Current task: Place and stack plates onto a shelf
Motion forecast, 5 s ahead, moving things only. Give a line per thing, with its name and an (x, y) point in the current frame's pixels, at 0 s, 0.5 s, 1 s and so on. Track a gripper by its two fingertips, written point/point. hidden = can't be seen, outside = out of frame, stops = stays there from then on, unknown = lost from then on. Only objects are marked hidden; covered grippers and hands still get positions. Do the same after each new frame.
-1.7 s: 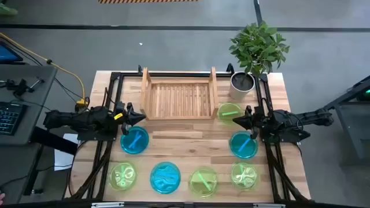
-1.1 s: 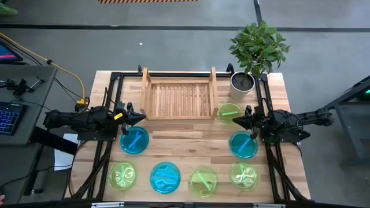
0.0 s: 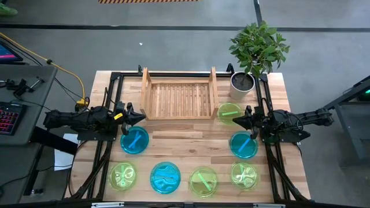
robot's right gripper: (233, 120)/(233, 120) (233, 120)/(233, 120) (233, 120)/(233, 120) (233, 120)/(233, 120) (233, 120)/(233, 120) (233, 120)/(233, 120) (233, 120)/(233, 120) (239, 104)/(239, 104) (233, 114)/(233, 114) (249, 161)/(254, 159) (250, 166)/(256, 164)

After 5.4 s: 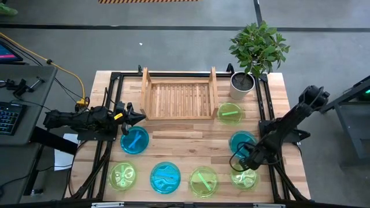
translucent green plate: (245, 176) (244, 175) (238, 176) (220, 169) (193, 124) (186, 97) (191, 98) (194, 102) stops
robot's right gripper: (249, 166)/(254, 164) (250, 166)/(252, 165) (248, 168)/(248, 168) (234, 165)/(234, 165) (200, 123)/(200, 123) (197, 92)/(197, 92) (197, 89)/(197, 89) (202, 90)/(202, 90) (197, 88)/(198, 87) (202, 117)/(206, 110) (211, 126)/(212, 121)

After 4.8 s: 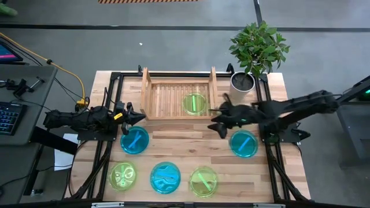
translucent blue plate: (135, 140) (135, 140) (135, 140) (135, 140) (135, 140) (135, 140) (135, 141) (138, 138) (168, 110) (170, 99) (166, 102)
robot's left gripper: (146, 116)/(146, 116) (138, 105)/(138, 105) (139, 107)/(137, 109) (141, 130)/(143, 132) (139, 143)/(145, 145) (141, 144)/(147, 147) (141, 145)/(147, 148) (146, 147)/(146, 147) (168, 123)/(168, 123) (168, 105)/(168, 105) (169, 112)/(169, 112)
robot's right gripper: (208, 126)/(211, 121) (213, 123)/(213, 119) (213, 113)/(214, 110) (213, 113)/(214, 109) (212, 120)/(213, 117) stops

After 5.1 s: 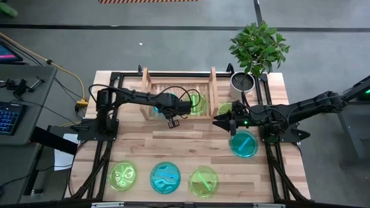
translucent green plate: (230, 113) (230, 113) (230, 113) (230, 113) (230, 113) (230, 113) (229, 113) (229, 112) (231, 113) (231, 128) (204, 147)
robot's left gripper: (169, 111)/(169, 112) (170, 108)/(172, 112) (175, 107)/(176, 111) (163, 104)/(163, 107) stops
robot's right gripper: (213, 122)/(214, 118) (213, 122)/(214, 118) (212, 120)/(213, 116) (212, 121)/(213, 117) (233, 135)/(239, 134) (238, 121)/(245, 123) (238, 116)/(242, 119) (239, 116)/(239, 116) (244, 110)/(244, 110) (247, 122)/(247, 122) (209, 139)/(209, 139)

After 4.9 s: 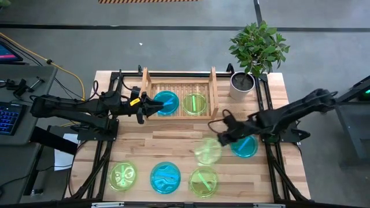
translucent green plate: (208, 151) (188, 129) (191, 115) (194, 104) (196, 102) stops
robot's left gripper: (164, 103)/(163, 106) (162, 101)/(162, 104) (157, 99)/(156, 102) stops
robot's right gripper: (218, 140)/(218, 140) (201, 131)/(201, 131) (200, 113)/(200, 113) (206, 104)/(206, 104) (207, 102)/(207, 102) (205, 101)/(208, 102) (200, 104)/(205, 106) (200, 105)/(205, 107) (205, 122)/(205, 122) (205, 112)/(205, 112) (206, 110)/(206, 110)

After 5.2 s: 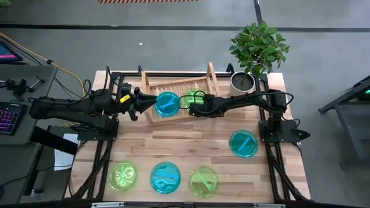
robot's left gripper: (157, 97)/(157, 100) (157, 97)/(156, 100) (157, 97)/(156, 100) (157, 97)/(157, 100) (157, 98)/(157, 101) (157, 98)/(157, 101) (157, 98)/(157, 101) (158, 100)/(158, 103) (157, 101)/(157, 104) (159, 101)/(160, 104) (169, 114)/(169, 114)
robot's right gripper: (204, 110)/(204, 110) (207, 111)/(207, 111) (206, 109)/(206, 109) (208, 112)/(208, 112) (206, 108)/(206, 108) (206, 117)/(206, 117) (207, 111)/(207, 111) (205, 110)/(205, 110) (203, 108)/(203, 108) (214, 105)/(214, 105) (223, 102)/(223, 102)

